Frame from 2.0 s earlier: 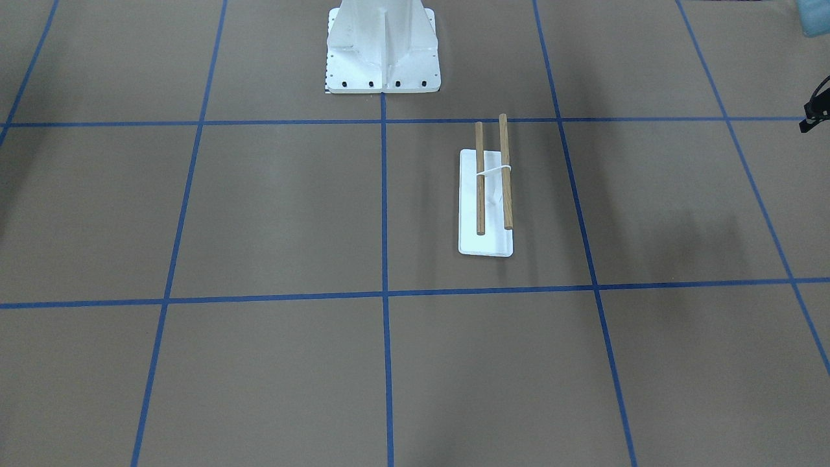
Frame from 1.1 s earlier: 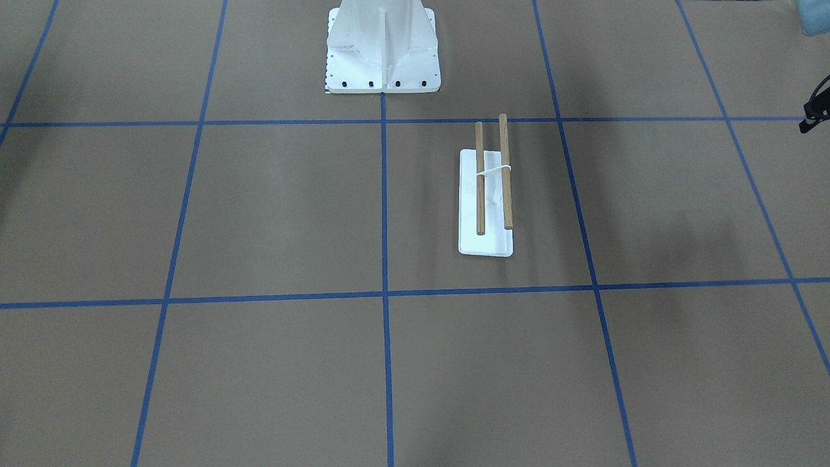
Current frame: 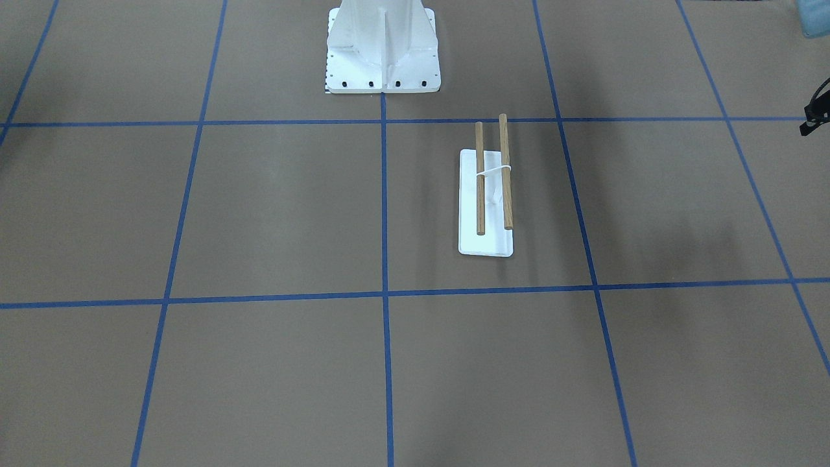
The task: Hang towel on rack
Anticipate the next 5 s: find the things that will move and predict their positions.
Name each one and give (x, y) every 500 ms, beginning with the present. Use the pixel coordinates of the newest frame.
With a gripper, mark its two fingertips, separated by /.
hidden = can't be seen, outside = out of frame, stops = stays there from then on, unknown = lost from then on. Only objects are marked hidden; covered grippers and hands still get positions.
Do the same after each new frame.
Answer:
grey and blue towel: hidden hidden hidden (67, 172) (185, 188) (302, 204) (391, 218) (425, 224) (428, 221) (431, 218) (433, 215)
robot's left gripper: outside/(803, 133) outside/(803, 138) outside/(793, 143) (808, 171)/(767, 162) (712, 191)/(675, 187) (620, 183)/(588, 191) (528, 169)/(511, 197) (479, 176)/(485, 213) (471, 182)/(483, 220) (465, 183)/(480, 222) (464, 182)/(478, 220)
robot's right gripper: outside outside outside (37, 117)/(36, 117) (208, 118)/(207, 118) (329, 159)/(328, 158) (416, 179)/(416, 178) (440, 179)/(440, 178) (448, 173)/(448, 173) (450, 171)/(449, 170) (451, 166)/(451, 165)

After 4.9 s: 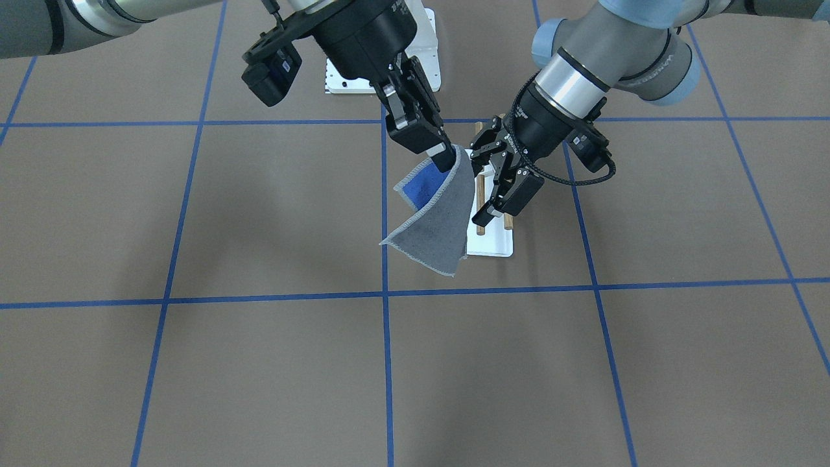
grey and blue towel: (433, 215) (432, 215) (431, 214) (429, 213) (478, 236) (491, 231) (464, 199) (437, 166) (458, 169) (478, 172) (499, 175)
robot's left gripper: (464, 182)/(478, 221) (463, 185)/(476, 220) (461, 195)/(469, 215) (464, 208)/(465, 209) (478, 217)/(478, 218) (475, 208)/(475, 209) (425, 151)/(425, 151) (433, 137)/(432, 137) (470, 141)/(469, 141) (506, 149)/(506, 149) (535, 164)/(534, 164)
robot's right gripper: (450, 167)/(450, 167) (451, 163)/(451, 163) (450, 164)/(450, 163) (432, 165)/(432, 163) (333, 170)/(328, 144) (313, 179)/(304, 146) (275, 198)/(253, 173) (230, 218)/(202, 196) (221, 228)/(193, 205) (218, 232)/(191, 208) (211, 241)/(184, 216)

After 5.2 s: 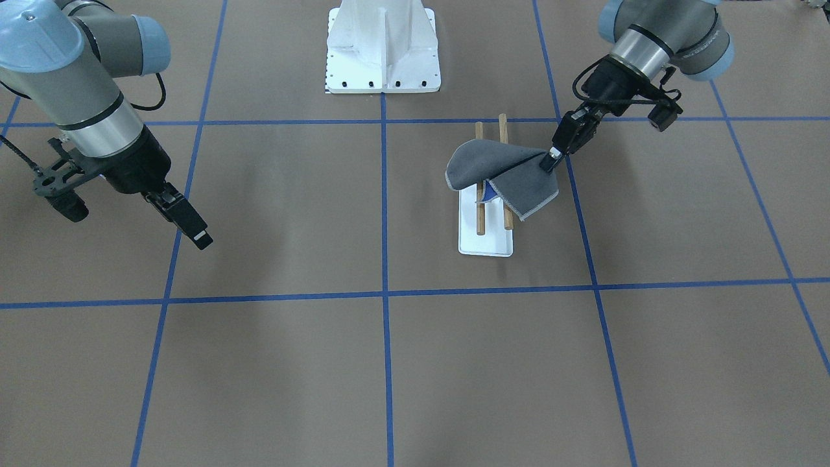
robot's left gripper: (544, 168)/(544, 168) (553, 178)/(553, 178) (571, 187)/(561, 189) (612, 192)/(600, 195) (696, 210)/(668, 208) (792, 226)/(742, 220) (820, 208)/(772, 199) (819, 191)/(775, 181) outside/(793, 171) outside/(799, 171) outside/(802, 171)
robot's right gripper: (207, 245)/(179, 220) (202, 249)/(173, 225) (198, 251)/(170, 226) (184, 254)/(154, 230) (117, 259)/(78, 240) (6, 258)/outside outside outside outside outside outside

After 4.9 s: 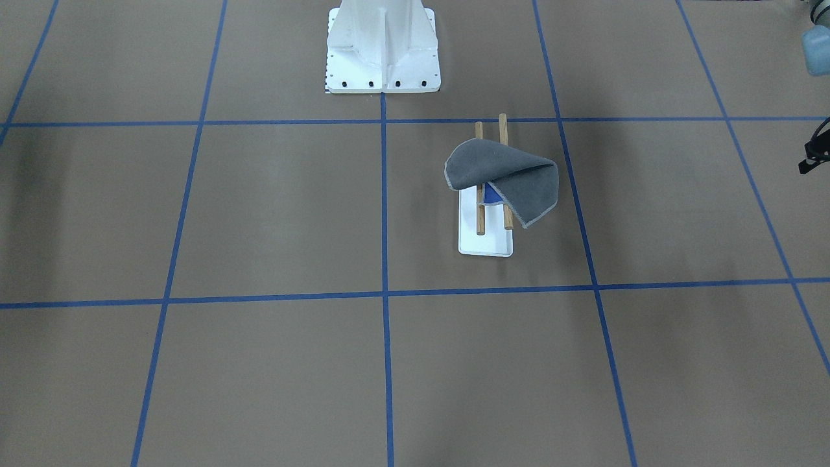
robot's left gripper: outside/(801, 171) outside/(804, 169) outside/(802, 168) outside/(805, 171) outside/(805, 175) outside/(803, 174) outside/(803, 168) outside/(801, 160) outside/(797, 158) outside/(795, 158) outside/(788, 154)

